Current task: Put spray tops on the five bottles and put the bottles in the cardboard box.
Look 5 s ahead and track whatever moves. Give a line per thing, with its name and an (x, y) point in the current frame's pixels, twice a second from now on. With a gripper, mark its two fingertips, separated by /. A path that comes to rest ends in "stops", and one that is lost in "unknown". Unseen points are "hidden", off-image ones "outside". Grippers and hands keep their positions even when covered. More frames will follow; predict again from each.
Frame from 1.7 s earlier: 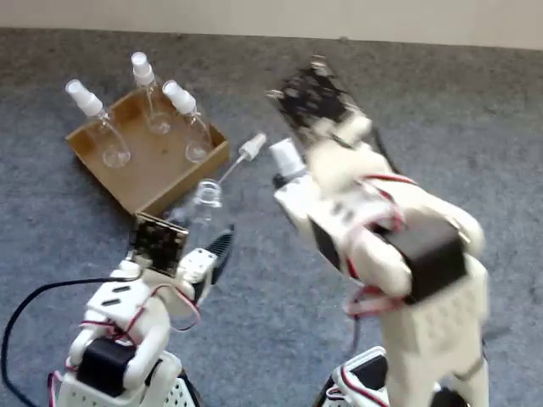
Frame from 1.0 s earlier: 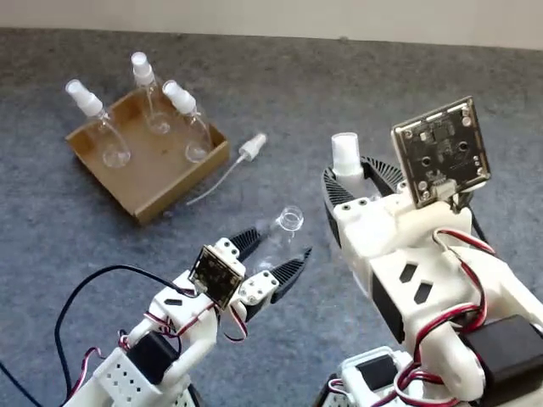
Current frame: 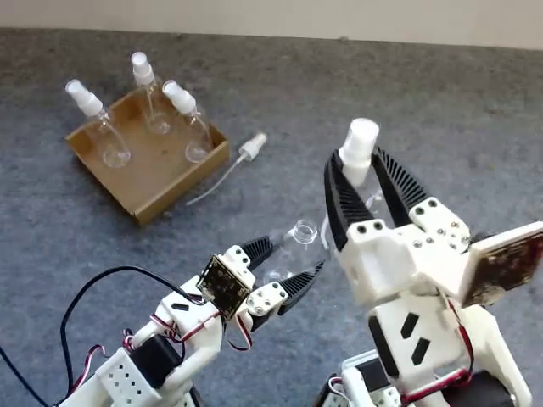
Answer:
clear plastic bottle: (289, 253) (291, 251) (293, 249) (291, 244) (290, 244) (285, 237) (278, 229) (265, 218) (248, 205) (238, 197) (238, 197)
white spray top with tube: (356, 156) (338, 153) (316, 161) (305, 194) (303, 206) (296, 202) (288, 195) (271, 183) (247, 169) (233, 160) (233, 160)
left gripper: (282, 237)/(324, 261) (282, 234)/(324, 261) (282, 231)/(323, 259) (280, 227)/(322, 257) (280, 227)/(322, 257) (273, 221)/(318, 246) (264, 213)/(313, 233) (249, 203)/(301, 216) (230, 192)/(284, 197) (219, 185)/(274, 186) (219, 185)/(274, 186)
right gripper: (335, 151)/(376, 148) (319, 147)/(356, 146) (299, 156)/(333, 154) (289, 193)/(320, 186) (284, 211)/(318, 202) (290, 227)/(319, 216) (297, 244)/(321, 230) (292, 250)/(310, 239) (279, 250)/(291, 243) (264, 253)/(272, 250) (253, 256)/(260, 253)

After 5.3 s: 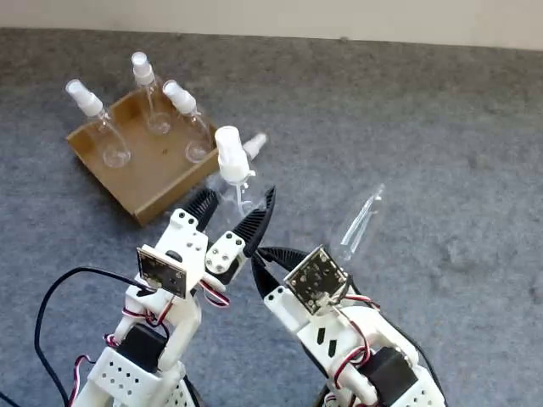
clear plastic bottle: (238, 197) (260, 209) (269, 216) (269, 216) (257, 208) (244, 198) (237, 192) (255, 204) (261, 209) (266, 214) (272, 219)
white spray top with tube: (233, 160) (258, 174) (263, 190) (262, 189) (250, 180) (235, 172) (227, 168) (245, 177) (251, 182) (257, 187) (263, 192)
left gripper: (219, 185)/(274, 186) (240, 194)/(297, 203) (249, 199)/(307, 211) (247, 200)/(306, 212) (235, 194)/(294, 202) (222, 188)/(281, 191) (215, 185)/(274, 186) (231, 191)/(291, 198) (239, 195)/(297, 205) (244, 199)/(303, 210) (250, 202)/(308, 215)
right gripper: (254, 252)/(259, 248) (251, 258)/(257, 254) (256, 252)/(262, 248) (277, 239)/(282, 235) (289, 235)/(294, 232) (290, 234)/(295, 232) (289, 235)/(294, 232) (281, 238)/(286, 235) (275, 239)/(281, 235) (281, 236)/(287, 232) (287, 233)/(293, 230)

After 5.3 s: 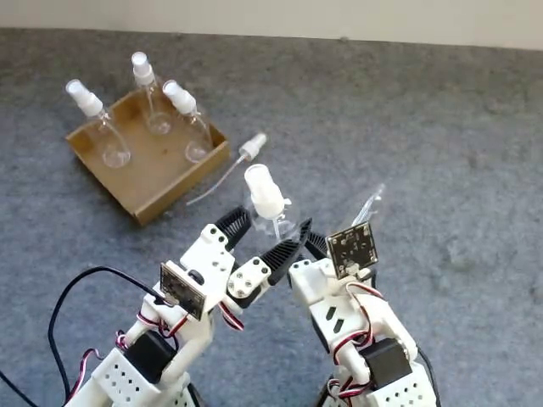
clear plastic bottle: (275, 221) (270, 217) (263, 211) (264, 211) (263, 212) (261, 211) (258, 210) (257, 209) (255, 209) (261, 213) (253, 208)
white spray top with tube: (266, 195) (261, 191) (253, 185) (254, 185) (250, 190) (241, 196) (238, 195) (239, 190) (239, 185) (242, 198) (234, 194)
left gripper: (253, 204)/(311, 218) (248, 201)/(306, 214) (240, 196)/(301, 205) (241, 196)/(302, 206) (241, 196)/(301, 205) (238, 197)/(299, 204) (234, 197)/(297, 203) (232, 195)/(294, 201) (230, 193)/(291, 200) (238, 197)/(297, 204) (231, 193)/(290, 199)
right gripper: (290, 231)/(296, 228) (285, 235)/(291, 231) (252, 255)/(258, 251) (251, 254)/(257, 250) (260, 246)/(266, 242) (276, 231)/(282, 226) (274, 231)/(280, 227) (259, 243)/(265, 238) (243, 254)/(249, 250) (263, 240)/(269, 236) (271, 233)/(277, 229)

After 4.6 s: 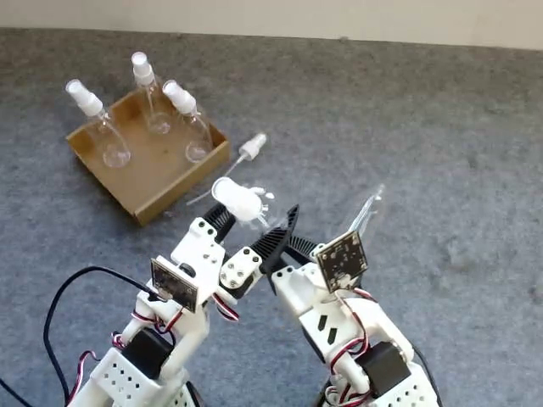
clear plastic bottle: (262, 214) (251, 207) (185, 177) (141, 147) (144, 132) (141, 132) (143, 132) (146, 131) (149, 131) stops
white spray top with tube: (241, 201) (232, 192) (163, 156) (118, 114) (124, 97) (122, 99) (125, 100) (130, 100) (134, 100) stops
left gripper: (238, 198)/(298, 204) (229, 192)/(288, 198) (161, 170)/(220, 164) (115, 144)/(171, 134) (121, 131)/(170, 121) (120, 131)/(165, 121) (122, 129)/(165, 119) (126, 127)/(167, 118) (130, 126)/(169, 118) stops

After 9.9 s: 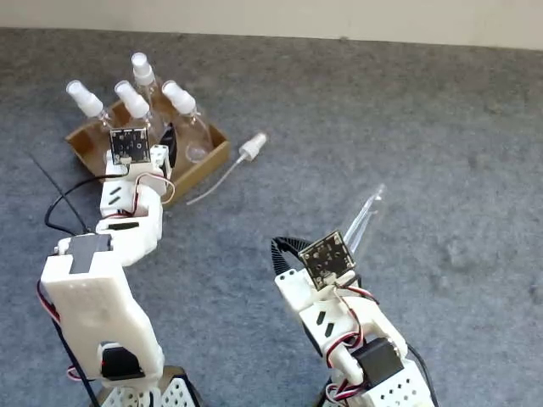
left gripper: (132, 129)/(171, 123) (132, 130)/(171, 124) (132, 130)/(172, 125) (132, 130)/(176, 129) (132, 131)/(178, 131) (132, 135)/(178, 134) (130, 137)/(177, 137) (128, 139)/(176, 139) (127, 143)/(176, 143) (125, 151)/(176, 150) (140, 168)/(193, 171)
right gripper: (271, 240)/(277, 237) (271, 240)/(277, 237) (271, 240)/(277, 237) (271, 240)/(277, 237) (271, 240)/(277, 237) (271, 240)/(277, 237) (271, 240)/(277, 237) (271, 240)/(277, 237) (271, 240)/(277, 237) (271, 240)/(277, 237) (303, 228)/(308, 226)

